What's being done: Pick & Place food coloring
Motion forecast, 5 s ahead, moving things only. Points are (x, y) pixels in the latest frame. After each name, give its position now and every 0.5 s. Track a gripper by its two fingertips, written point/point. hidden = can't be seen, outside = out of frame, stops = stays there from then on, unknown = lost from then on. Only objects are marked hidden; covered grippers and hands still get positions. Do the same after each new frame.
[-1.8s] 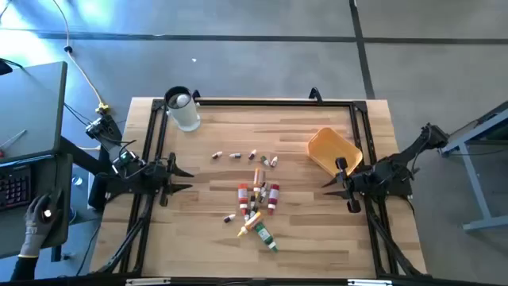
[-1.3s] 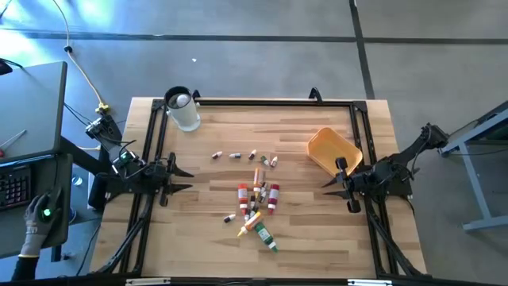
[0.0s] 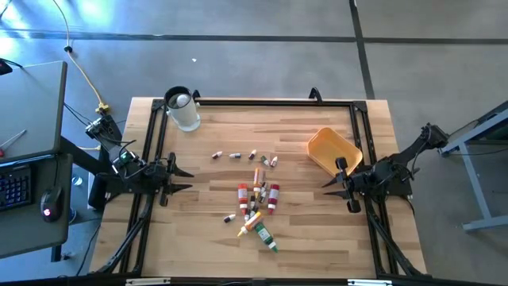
robot's left gripper: (194, 177)/(193, 186) (194, 176)/(193, 185) (193, 167)/(194, 176) (192, 163)/(193, 172) (191, 163)/(191, 172) (191, 166)/(191, 175) (192, 164)/(193, 172) (189, 154)/(191, 161) (189, 155)/(190, 163) (195, 158)/(197, 167) (203, 168)/(205, 177)
robot's right gripper: (324, 193)/(322, 189) (324, 193)/(322, 189) (324, 193)/(322, 189) (324, 193)/(322, 188) (328, 201)/(326, 196) (334, 210)/(331, 205) (328, 190)/(327, 185) (329, 167)/(329, 162) (288, 170)/(289, 166) (270, 174)/(270, 169) (271, 186)/(270, 181)

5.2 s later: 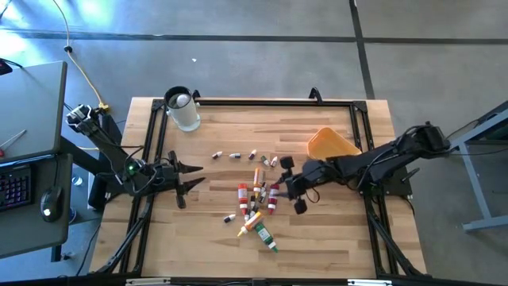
purple food coloring bottle: (273, 198) (273, 198) (274, 196) (274, 193) (275, 185) (276, 174) (287, 157) (315, 135) (325, 133) (328, 131) (320, 126)
robot's right gripper: (272, 196)/(270, 191) (277, 214)/(272, 206) (276, 206)/(270, 201) (276, 202)/(269, 199) (275, 201)/(271, 199) (270, 182)/(267, 179) (289, 150)/(290, 144) (312, 130)/(316, 127) (322, 129)/(326, 127) (323, 127)/(328, 125) (321, 121)/(325, 119)

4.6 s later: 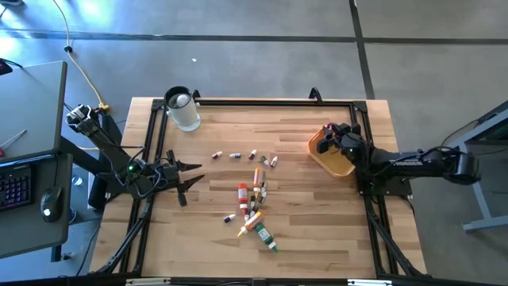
purple food coloring bottle: (329, 131) (317, 125) (306, 119) stops
orange plastic tub: (333, 152) (326, 145) (319, 139) (314, 133) (312, 130) stops
robot's left gripper: (202, 166)/(205, 175) (202, 166)/(205, 175) (202, 166)/(205, 175) (202, 167)/(205, 176) (202, 167)/(205, 176) (202, 167)/(205, 176) (202, 167)/(205, 176) (221, 178)/(222, 186) (244, 197)/(246, 205) (240, 202)/(245, 209) (239, 198)/(244, 204)
robot's right gripper: (323, 127)/(328, 124) (319, 122)/(324, 119) (302, 113)/(306, 110) (292, 108)/(296, 105) (295, 112)/(300, 108) (295, 108)/(300, 103) (287, 154)/(288, 147) (277, 204)/(275, 196) (271, 193)/(273, 185) (272, 191)/(274, 183) (272, 195)/(272, 187)

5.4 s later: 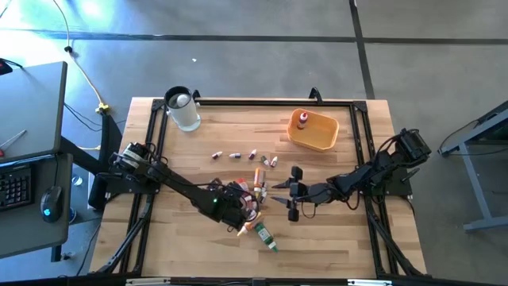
red food coloring bottle: (245, 191) (250, 192) (254, 187) (249, 186) (250, 186) (253, 182) (253, 181) (252, 180) (251, 177) stops
small dark white-capped bottle: (262, 197) (262, 197) (262, 197) (263, 197) (264, 197) (275, 208) (287, 217) (298, 226) (304, 230) (299, 227) (299, 227)
small dark white-capped bottle: (264, 188) (264, 188) (266, 188) (267, 188) (267, 188) (274, 190) (276, 187) (277, 184) stops
robot's left gripper: (234, 192)/(239, 198) (238, 180)/(242, 186) (241, 179)/(245, 185) (245, 189)/(251, 194) (248, 188)/(254, 192) (247, 191)/(253, 194) (248, 188)/(255, 192) (248, 186)/(254, 190) (245, 180)/(251, 184) stops

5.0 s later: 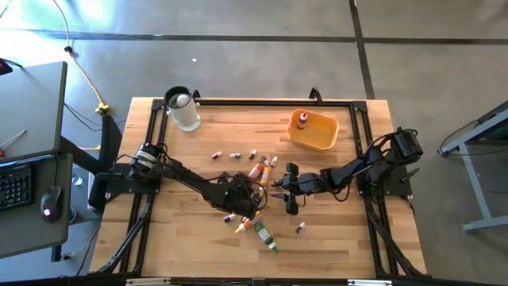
red food coloring bottle: (253, 176) (261, 186) (264, 191) (264, 191) (260, 191) (274, 152) (280, 130) (275, 132) (269, 134) (266, 135) (265, 134)
yellow food coloring bottle: (264, 180) (265, 190) (271, 194) (274, 192) stops
small dark white-capped bottle: (278, 184) (278, 187) (280, 191) (285, 191) stops
robot's left gripper: (246, 180)/(250, 183) (249, 190)/(251, 194) (257, 191)/(259, 195) (261, 188)/(263, 193) (261, 185)/(263, 190) (285, 147)/(287, 151) (295, 119)/(296, 122) (273, 124)/(273, 128) (262, 126)/(262, 135) (259, 129)/(259, 138) (259, 129)/(259, 138)
robot's right gripper: (271, 195)/(272, 187) (270, 192)/(271, 185) (270, 193)/(270, 185) (270, 193)/(270, 185) (279, 186)/(279, 178) (311, 162)/(313, 155) (312, 160)/(314, 153) (311, 161)/(314, 154) (313, 163)/(316, 156) stops

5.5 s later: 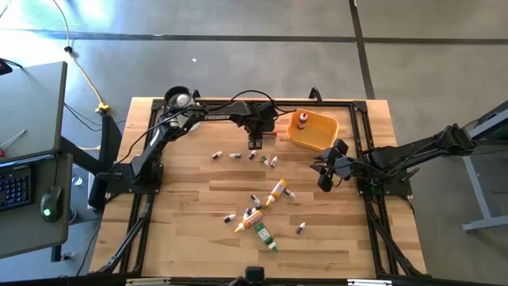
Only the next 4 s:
red food coloring bottle: (264, 133) (274, 138) (283, 143) (292, 151) (302, 160) (305, 162) (309, 163) (310, 161) (313, 155)
robot's left gripper: (258, 132)/(258, 137) (255, 129)/(254, 134) (277, 132)/(274, 136) (287, 147)/(284, 150) (299, 158)/(295, 160) (306, 162)/(301, 162) (309, 165)/(304, 165) (309, 163)/(303, 164) (295, 140)/(289, 145)

